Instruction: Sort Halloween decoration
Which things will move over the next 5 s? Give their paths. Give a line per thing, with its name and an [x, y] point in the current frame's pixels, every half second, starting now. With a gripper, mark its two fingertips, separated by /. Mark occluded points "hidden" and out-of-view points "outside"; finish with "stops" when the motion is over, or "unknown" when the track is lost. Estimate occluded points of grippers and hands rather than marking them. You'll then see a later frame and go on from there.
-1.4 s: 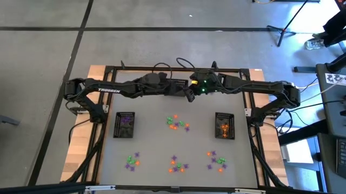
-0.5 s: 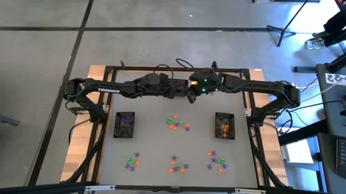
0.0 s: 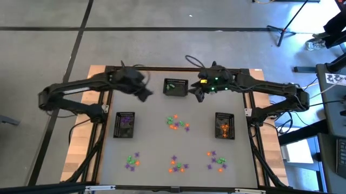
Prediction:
purple toy spider: [152, 93] [145, 103] [137, 113] [129, 123] stops
purple toy spider: hidden hidden hidden [220, 89] [220, 89] hidden hidden hidden [202, 88] [190, 90] [188, 91]
robot's left gripper: [151, 95]/[151, 95] [126, 112]/[126, 113] [129, 114]/[132, 118] [151, 104]/[153, 108] [156, 104]/[156, 107] [157, 104]/[157, 106] [157, 103]/[157, 104] [157, 99]/[157, 101] [160, 92]/[161, 93] [175, 91]/[176, 92] [188, 89]/[189, 90]
robot's right gripper: [188, 90]/[191, 85] [192, 82]/[196, 77] [204, 84]/[208, 80] [213, 84]/[218, 81] [216, 90]/[221, 88] [216, 91]/[221, 89] [218, 91]/[219, 91] [214, 89]/[214, 89] [198, 91]/[198, 90] [189, 92]/[189, 92] [189, 93]/[189, 93]

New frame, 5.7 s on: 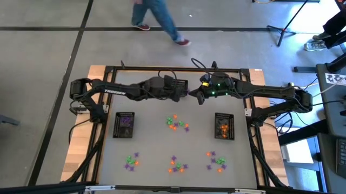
purple toy spider: [187, 92] [187, 92] [187, 92] [187, 93] [187, 93] [164, 99] [148, 110] [137, 122] [125, 134] stops
robot's left gripper: [186, 91]/[188, 92] [186, 89]/[188, 89] [187, 91]/[188, 92] [188, 92]/[189, 93] [188, 94]/[188, 94] [166, 96]/[166, 96] [128, 117]/[128, 117] [124, 124]/[126, 126] [150, 104]/[151, 106] [155, 89]/[156, 91] [155, 86]/[156, 88]
robot's right gripper: [189, 94]/[189, 94] [189, 94]/[189, 94] [189, 94]/[189, 94] [189, 94]/[189, 94] [188, 96]/[189, 95] [190, 96]/[190, 95] [191, 90]/[192, 88] [194, 91]/[195, 90] [211, 82]/[213, 81] [210, 90]/[212, 89] [211, 93]/[213, 92]

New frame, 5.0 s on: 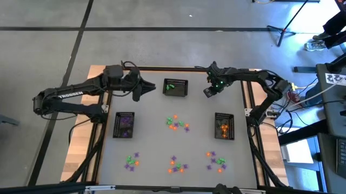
purple toy spider: hidden hidden hidden [182, 91] [180, 92] [179, 92] [171, 92] [170, 97] [170, 98] [171, 100] [172, 105]
robot's left gripper: [155, 86]/[156, 88] [158, 90]/[159, 92] [158, 93]/[159, 95] [166, 92]/[167, 94] [175, 94]/[175, 96] [175, 93]/[176, 96] [175, 94]/[177, 97] [174, 100]/[174, 102] [172, 100]/[173, 101] [171, 102]/[171, 102] [169, 103]/[169, 103]
robot's right gripper: [211, 93]/[213, 92] [211, 96]/[212, 96] [199, 92]/[199, 92] [183, 90]/[183, 90] [181, 92]/[181, 92] [181, 92]/[181, 92] [173, 92]/[173, 92] [173, 97]/[173, 97] stops

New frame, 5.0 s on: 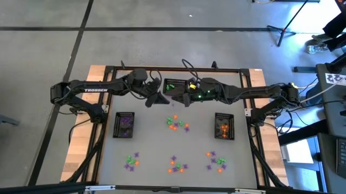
purple toy spider: [172, 105] [174, 107] [174, 107] hidden hidden hidden hidden hidden [129, 126] stops
robot's left gripper: [169, 103]/[169, 103] [168, 104]/[168, 104] [172, 104]/[173, 108] [173, 104]/[176, 107] [173, 106]/[175, 109] [173, 112]/[173, 112] [161, 108]/[161, 108] [126, 117]/[126, 119] [128, 119]/[128, 124] [143, 98]/[142, 104] [144, 98]/[143, 101]
robot's right gripper: [172, 98]/[173, 97] [173, 95]/[174, 94] [178, 87]/[179, 86] [187, 86]/[188, 85] [188, 86]/[189, 84] [188, 86]/[190, 84] [189, 84]/[191, 82] [189, 82]/[191, 80] [186, 89]/[188, 88] [188, 117]/[190, 114] [184, 123]/[186, 120]

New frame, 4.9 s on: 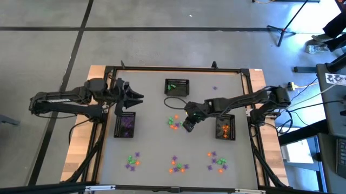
green toy decoration: [182, 123] hidden hidden hidden hidden hidden [175, 89] [172, 92] stops
robot's right gripper: [184, 123]/[186, 120] [181, 123]/[184, 120] [181, 124]/[183, 121] [180, 123]/[181, 122] [170, 105]/[171, 104] [174, 80]/[175, 80] [176, 81]/[179, 79] [188, 73]/[192, 70] [208, 87]/[212, 86] [214, 89]/[219, 87] [217, 85]/[221, 84]

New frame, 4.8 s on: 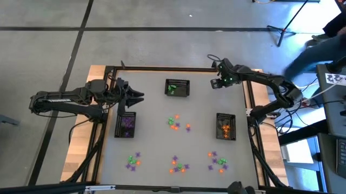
purple toy spider: [215, 88] hidden [204, 92] hidden hidden hidden [202, 92] hidden hidden hidden hidden
robot's right gripper: [217, 85]/[221, 85] [215, 89]/[218, 89] [215, 89]/[215, 89] [206, 92]/[207, 91] [203, 94]/[205, 93] [204, 93]/[204, 93] [200, 86]/[200, 86] [202, 91]/[204, 90] [201, 94]/[204, 93] [199, 92]/[200, 92] [191, 92]/[192, 92]

